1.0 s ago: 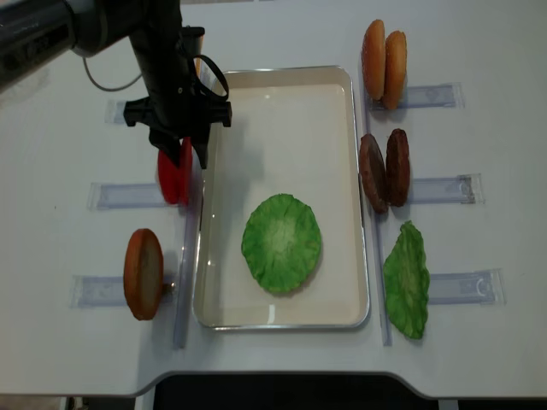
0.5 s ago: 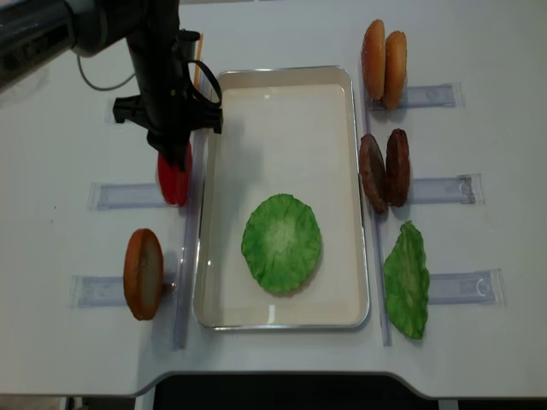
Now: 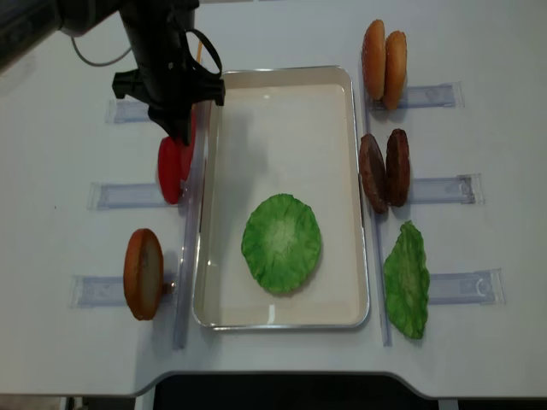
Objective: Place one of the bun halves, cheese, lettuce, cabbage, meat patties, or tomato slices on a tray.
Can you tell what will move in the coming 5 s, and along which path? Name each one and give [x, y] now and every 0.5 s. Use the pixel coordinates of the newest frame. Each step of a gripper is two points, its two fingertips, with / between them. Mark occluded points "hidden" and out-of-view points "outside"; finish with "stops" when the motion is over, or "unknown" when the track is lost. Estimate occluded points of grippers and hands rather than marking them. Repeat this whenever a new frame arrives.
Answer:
red tomato slice: [187, 143] [198, 124] [228, 147] [254, 176] [276, 205] [290, 226] [292, 232] [293, 239] [292, 239] [288, 242] [286, 244]
robot's left gripper: [184, 149]/[189, 149] [200, 126]/[205, 126] [232, 148]/[236, 147] [282, 175]/[286, 174] [304, 208]/[307, 208] [316, 224]/[319, 223] [316, 229]/[319, 229] [315, 236]/[318, 235] [313, 235]/[317, 234] [280, 238]/[302, 234] [220, 203]/[247, 204]

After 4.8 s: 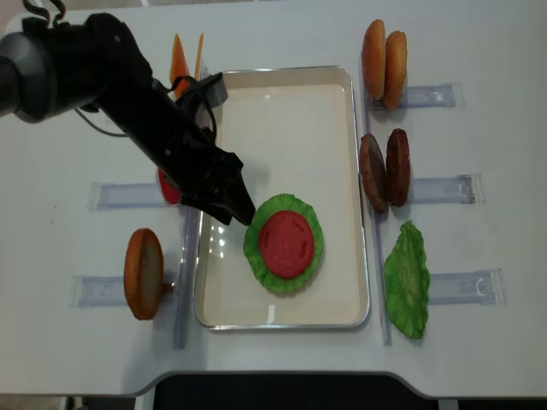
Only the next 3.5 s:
robot's left gripper: [249, 224]/[274, 222] [172, 180]/[203, 184] [123, 164]/[155, 166] [44, 160]/[77, 156] outside/[35, 207] outside/[11, 289] outside/[21, 331] outside/[15, 323]

